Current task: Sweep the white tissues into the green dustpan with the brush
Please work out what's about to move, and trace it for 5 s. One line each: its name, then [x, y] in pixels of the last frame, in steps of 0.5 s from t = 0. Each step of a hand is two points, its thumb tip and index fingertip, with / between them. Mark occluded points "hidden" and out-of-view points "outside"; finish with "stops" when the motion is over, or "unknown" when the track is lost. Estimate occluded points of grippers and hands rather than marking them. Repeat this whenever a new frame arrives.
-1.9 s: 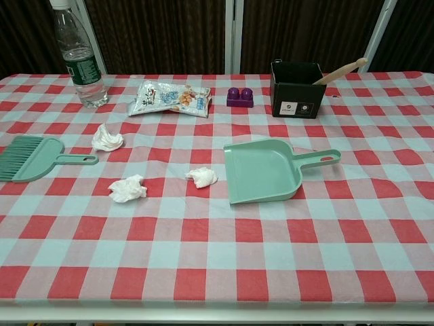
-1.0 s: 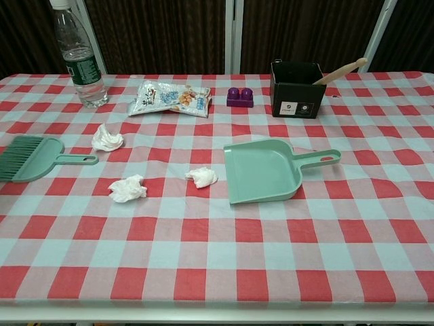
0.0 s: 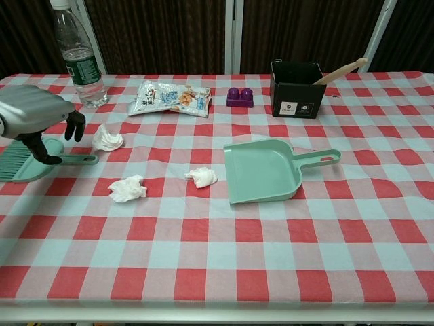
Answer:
green hand brush: [41, 159] [41, 159] [41, 159] [43, 159] [37, 145] [27, 134] [31, 141] [34, 146] [37, 153] [43, 147] [66, 125]
green dustpan: [270, 170] [270, 170] [270, 170] [270, 170] [270, 170] [270, 170] [270, 170] [270, 170] [266, 172] [262, 156] [255, 165]
left robot hand: [60, 161]/[77, 140] [61, 166]/[74, 149] [67, 167]/[76, 153] [72, 165]/[79, 152] [66, 139]/[64, 126] [51, 125]/[48, 112] [57, 132]/[55, 118] [60, 138]/[58, 124] [64, 145]/[62, 130] [71, 140]/[70, 126] [91, 113]/[88, 102]
right robot hand: outside outside outside outside outside [362, 168]/[340, 137] [334, 170]/[317, 146] [322, 170]/[308, 150] [314, 166]/[302, 149] [312, 148]/[300, 132] [305, 155]/[292, 139]

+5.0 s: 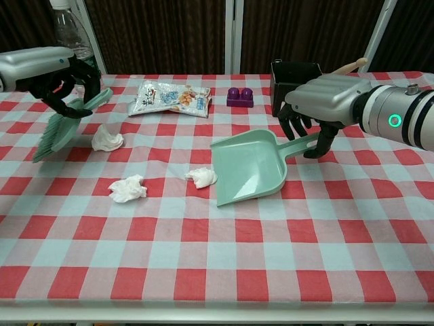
green hand brush: [66, 125] [111, 134] [153, 141] [124, 120] [106, 160] [151, 151] [170, 141] [178, 134] [200, 132] [211, 121] [171, 104]
green dustpan: [255, 165] [247, 163] [236, 161] [230, 163] [233, 166] [233, 166] [229, 162] [221, 158] [215, 157] [215, 157] [220, 157]
crumpled white tissue: [107, 139] [115, 141] [156, 153] [159, 154] [159, 154] [159, 154] hidden hidden [218, 146] [220, 146] [224, 148]
crumpled white tissue: [128, 189] [128, 189] [128, 190] [132, 194] [132, 194] [147, 189] [168, 178] [176, 173] [196, 172] [208, 169] [206, 168]
crumpled white tissue: [201, 177] [197, 177] [195, 175] [191, 176] [195, 178] [196, 178] [200, 176] [202, 174] [216, 171] [227, 168] [230, 168]
left robot hand: [91, 113]/[88, 102] [135, 122]/[134, 113] [173, 128]/[172, 119] [138, 103]/[138, 94] [125, 139]/[121, 130] [170, 132]/[165, 123] [190, 121]/[184, 113] [197, 113]/[190, 106] [217, 108]/[210, 102] [228, 96]/[221, 89] [187, 79]/[179, 72]
right robot hand: [305, 155]/[292, 139] [296, 155]/[283, 139] [285, 154]/[273, 138] [279, 155]/[267, 139] [283, 156]/[269, 141] [283, 156]/[270, 140] [278, 154]/[266, 138] [270, 152]/[259, 136] [262, 153]/[252, 137] [261, 155]/[252, 139] [266, 154]/[256, 138]

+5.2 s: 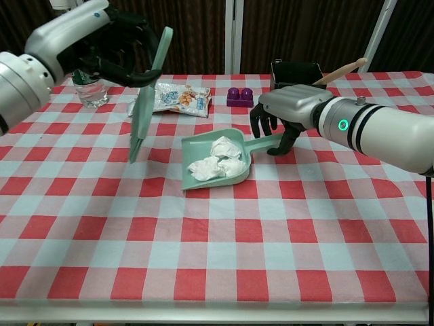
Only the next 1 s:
green hand brush: [146, 97] [95, 115] [92, 147]
left robot hand: [160, 73]/[153, 65] [117, 98]/[111, 87] [110, 139]/[110, 126]
right robot hand: [269, 152]/[257, 137] [281, 150]/[252, 111] [357, 110]/[330, 50]

